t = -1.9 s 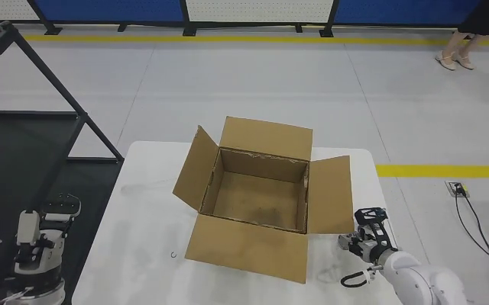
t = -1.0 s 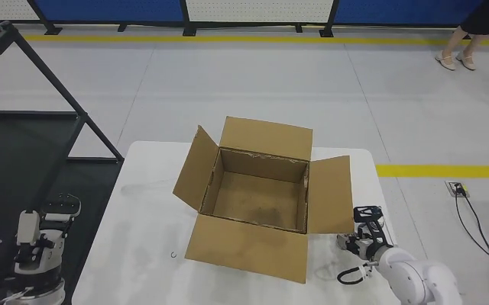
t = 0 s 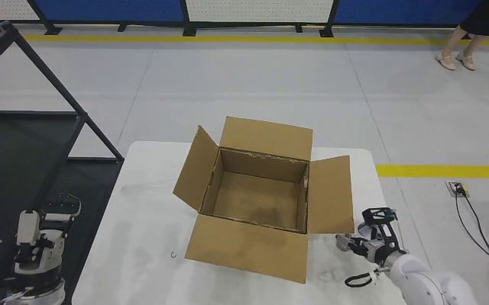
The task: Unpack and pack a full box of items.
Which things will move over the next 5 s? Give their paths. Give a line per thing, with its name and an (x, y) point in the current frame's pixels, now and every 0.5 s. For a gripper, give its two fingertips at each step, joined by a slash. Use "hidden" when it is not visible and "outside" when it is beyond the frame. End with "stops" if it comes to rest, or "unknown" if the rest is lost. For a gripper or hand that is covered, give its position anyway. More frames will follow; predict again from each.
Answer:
metal cylindrical part: (345, 242) (345, 242) (346, 242) (347, 242) (347, 242) (347, 242) (347, 242) (349, 241) (354, 238) (376, 232) (350, 227)
robot's right gripper: (335, 237)/(375, 233) (335, 238)/(367, 225) (340, 235)/(362, 223) (342, 221)/(350, 216) (345, 243)/(370, 227) (347, 244)/(376, 227) (343, 264)/(375, 242) (333, 253)/(367, 237) (342, 241)/(356, 234) (363, 238)/(379, 227) (334, 233)/(351, 218)

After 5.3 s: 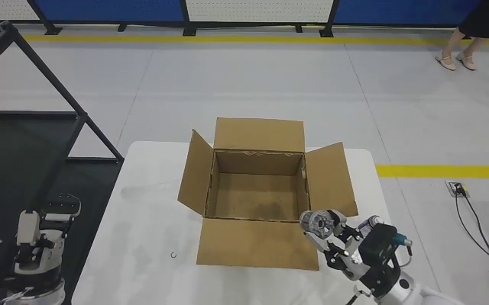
metal cylindrical part: (316, 223) (313, 220) (262, 187) (251, 177) (251, 181) (250, 184) (249, 187) stops
robot's right gripper: (306, 230)/(321, 214) (301, 226)/(316, 211) (252, 191)/(268, 181) (242, 177)/(258, 172) (242, 181)/(257, 175) (241, 187)/(255, 182) (240, 190)/(256, 183) (229, 191)/(265, 176) (257, 181)/(301, 171) (353, 189)/(401, 198) (385, 213)/(426, 230)

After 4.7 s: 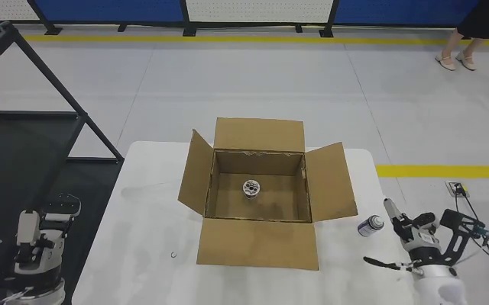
purple spray can: (371, 226) (371, 226) (371, 226) (371, 226) (367, 223) (341, 214) (316, 205) (288, 194) (267, 185) hidden hidden
robot's right gripper: (384, 199)/(426, 215) (385, 213)/(426, 230) (362, 229)/(406, 230) (356, 226)/(401, 226) (367, 218)/(381, 218) (380, 200)/(397, 201) (304, 204)/(323, 196) (255, 182)/(270, 178) (256, 180)/(270, 177) (261, 169)/(275, 168) (271, 174)/(284, 174)

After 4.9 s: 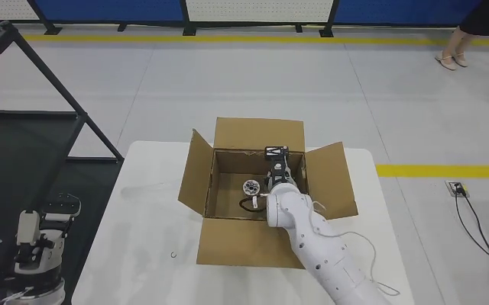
robot's left gripper: (65, 195)/(25, 216) (65, 195)/(25, 216) (65, 195)/(25, 216) (65, 195)/(25, 216) (99, 183)/(75, 187) (151, 178)/(154, 176) (172, 179)/(187, 180) (194, 183)/(214, 188) (210, 186)/(233, 191) (207, 185)/(230, 189) (226, 190)/(252, 190)
robot's right gripper: (270, 172)/(283, 172) (263, 178)/(292, 177) (250, 181)/(294, 176) (246, 184)/(292, 174) (256, 175)/(300, 169) (345, 164)/(361, 176) (346, 174)/(364, 191) (321, 180)/(337, 189) (303, 181)/(311, 188) (302, 179)/(309, 188) (274, 167)/(283, 182)

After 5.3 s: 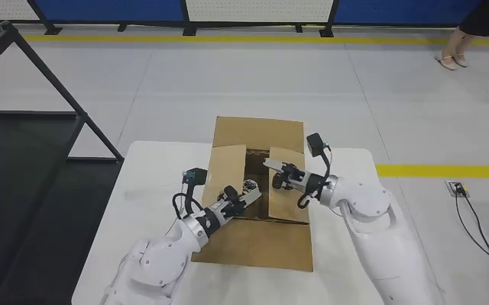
robot's left gripper: (233, 192)/(260, 191) (236, 196)/(262, 191) (237, 198)/(264, 193) (236, 195)/(262, 193) (220, 192)/(229, 199) (174, 214)/(155, 232) (179, 217)/(157, 231) (160, 242)/(129, 247) (164, 245)/(136, 249) (163, 253)/(139, 252) (165, 255)/(143, 254)
robot's right gripper: (264, 160)/(276, 178) (257, 166)/(273, 182) (255, 168)/(274, 184) (258, 166)/(274, 183) (273, 166)/(278, 180) (287, 164)/(282, 175) (298, 143)/(288, 159) (303, 112)/(313, 130) (304, 113)/(311, 133) (305, 117)/(311, 139) (308, 113)/(307, 137)

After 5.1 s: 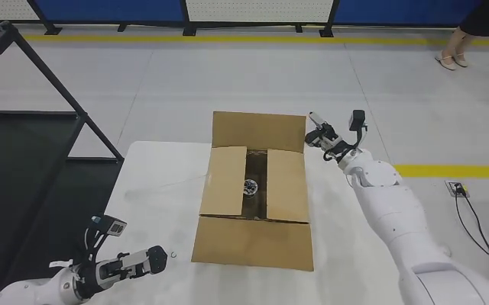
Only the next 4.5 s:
robot's left gripper: (166, 256)/(144, 254) (168, 258)/(148, 256) (170, 262)/(151, 260) (169, 263)/(150, 261) (174, 265)/(158, 262) (192, 265)/(187, 260) (199, 258)/(190, 256) (200, 237)/(191, 235) (194, 209)/(184, 199) (197, 205)/(185, 189)
robot's right gripper: (311, 112)/(308, 135) (312, 112)/(306, 133) (304, 119)/(310, 140) (299, 117)/(302, 138) (305, 114)/(303, 133) (304, 117)/(302, 133) (302, 119)/(302, 133) (299, 122)/(300, 133) (293, 127)/(296, 139) (290, 126)/(296, 140)

